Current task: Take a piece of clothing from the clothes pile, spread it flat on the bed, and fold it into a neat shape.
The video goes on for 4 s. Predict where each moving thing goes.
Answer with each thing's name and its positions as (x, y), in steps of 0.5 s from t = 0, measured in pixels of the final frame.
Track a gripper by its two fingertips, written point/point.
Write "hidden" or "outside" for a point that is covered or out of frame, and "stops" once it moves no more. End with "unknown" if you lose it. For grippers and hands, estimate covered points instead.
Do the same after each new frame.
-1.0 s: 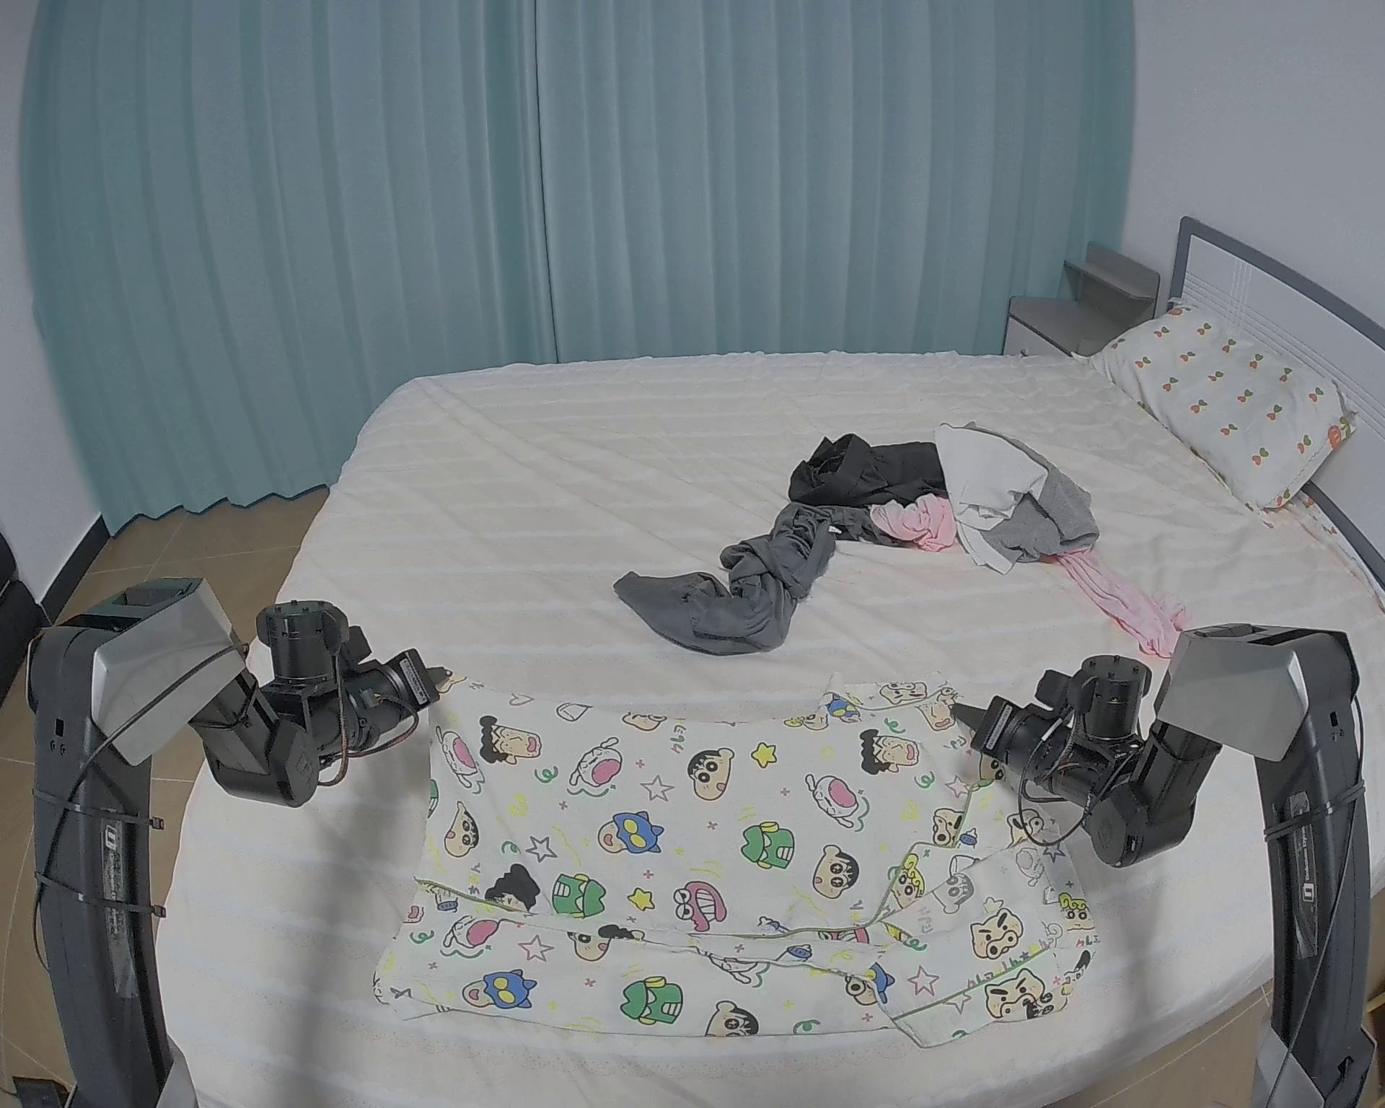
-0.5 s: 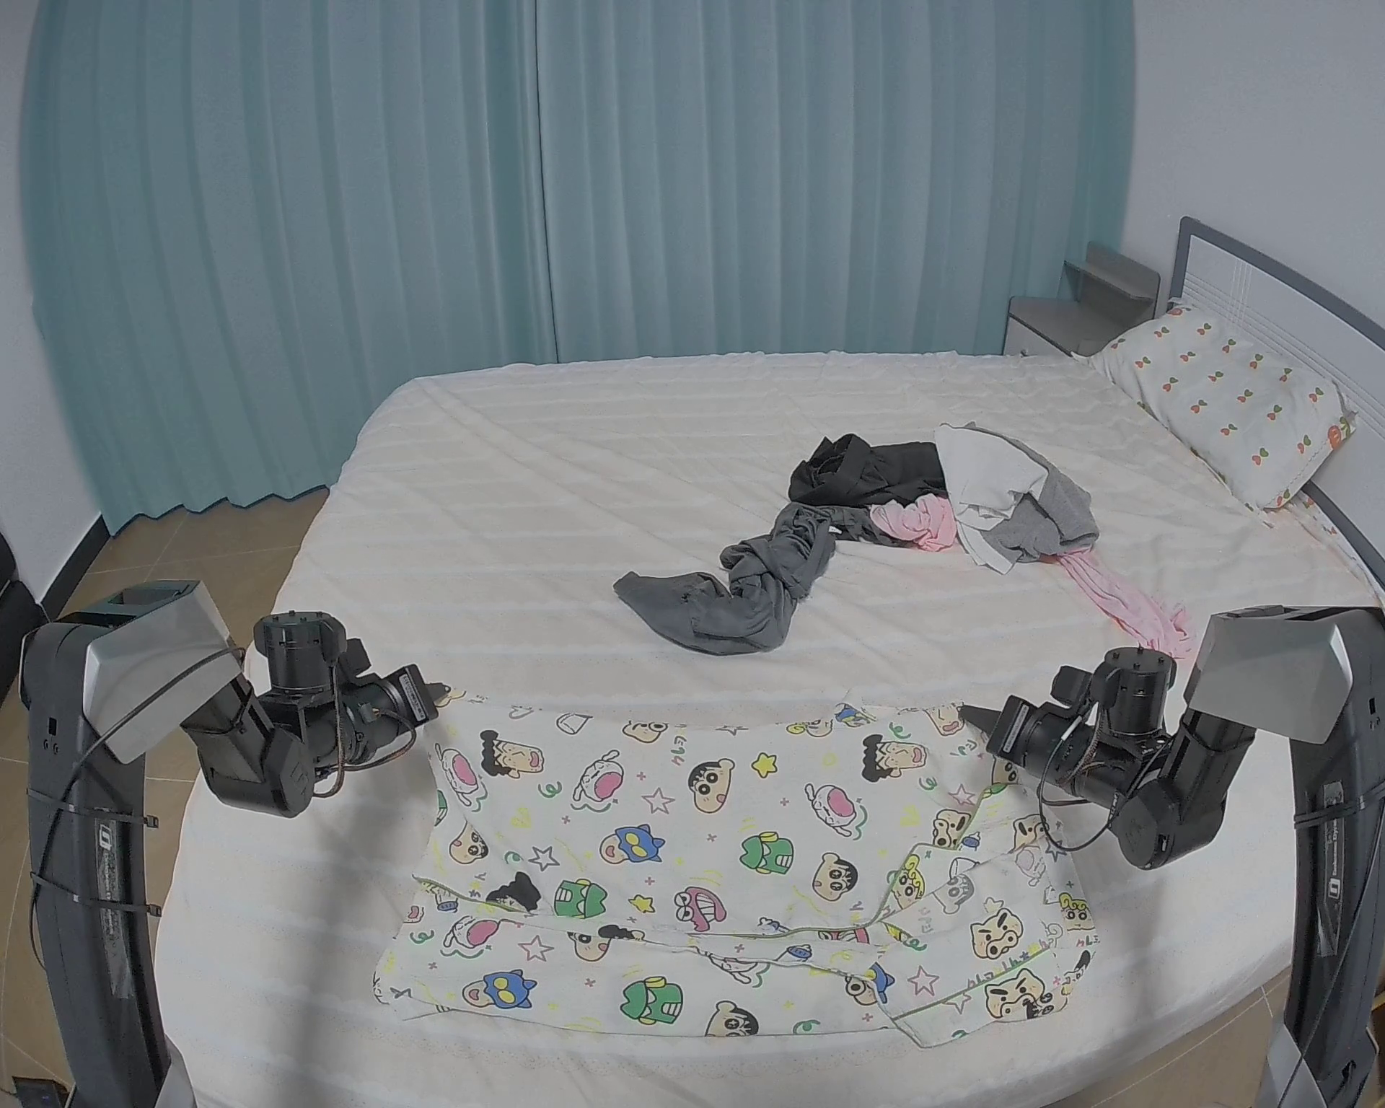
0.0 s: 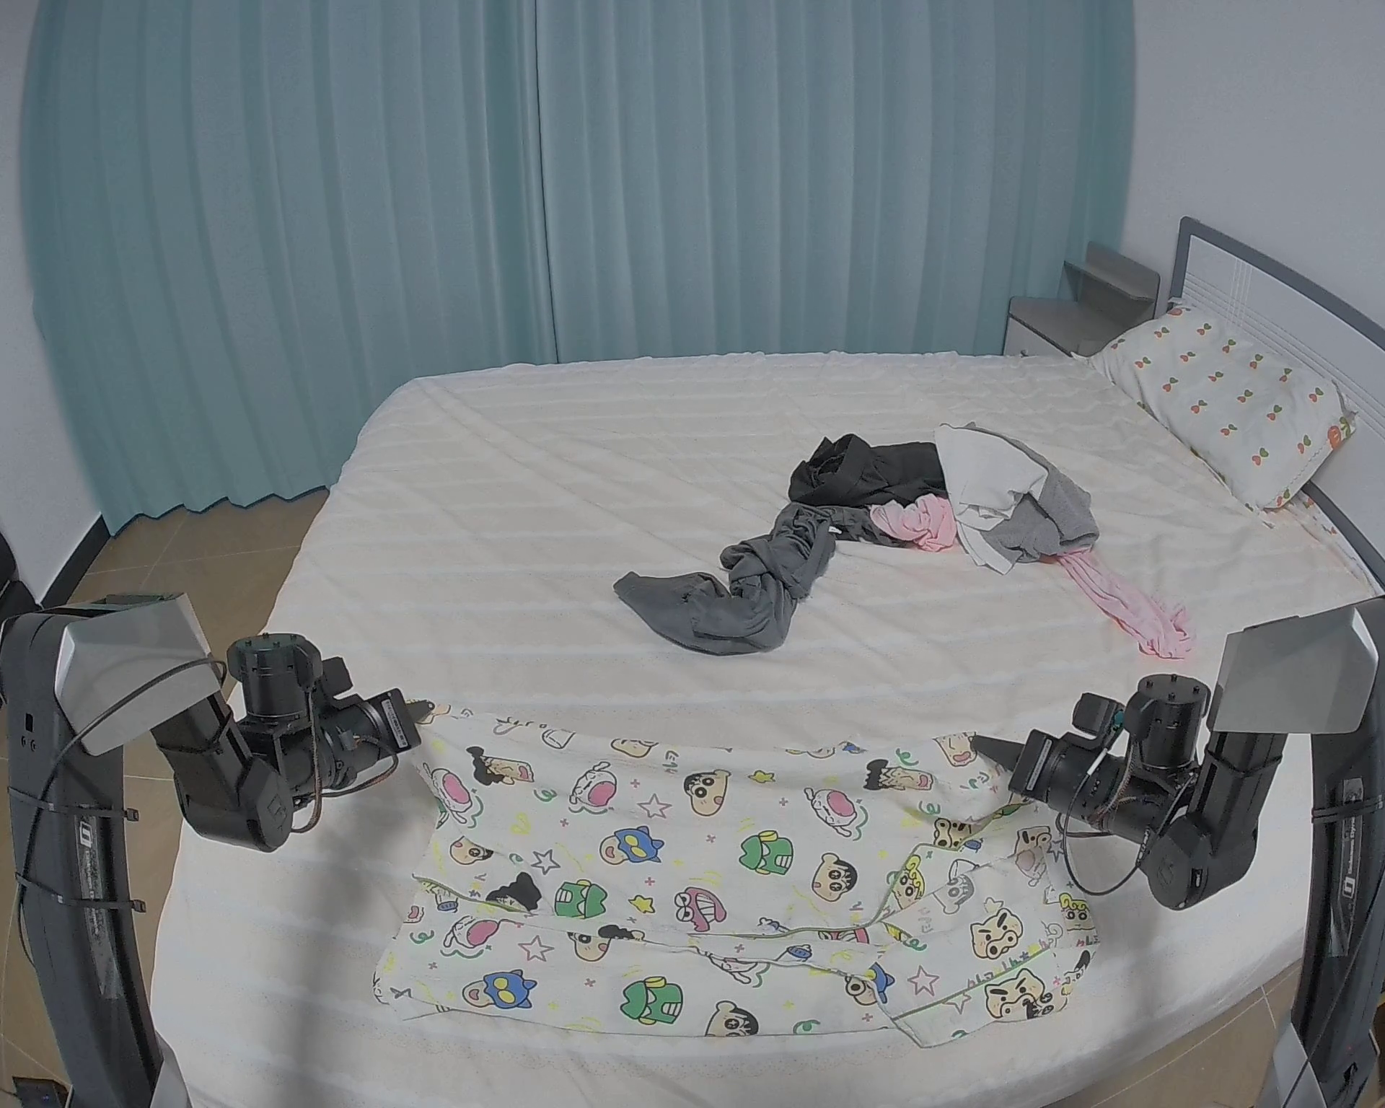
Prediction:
white cartoon-print shirt: (734, 881) (734, 892) (735, 904) (736, 915) (736, 918) (736, 918) (736, 918) (736, 918) (731, 880)
robot's left gripper: (420, 712)/(423, 711) (410, 762)/(413, 762) (397, 819)/(400, 819) (404, 873)/(407, 874) (379, 881)/(431, 892) (324, 861)/(383, 853) (336, 811)/(357, 739) (371, 797)/(391, 721) (382, 806)/(407, 734)
robot's right gripper: (978, 746)/(980, 747) (989, 805)/(992, 805) (1000, 863)/(1002, 862) (1000, 905)/(1003, 904) (996, 920)/(1027, 910) (1039, 880)/(1096, 870) (980, 878)/(1034, 901) (906, 942)/(977, 975) (893, 959)/(964, 994)

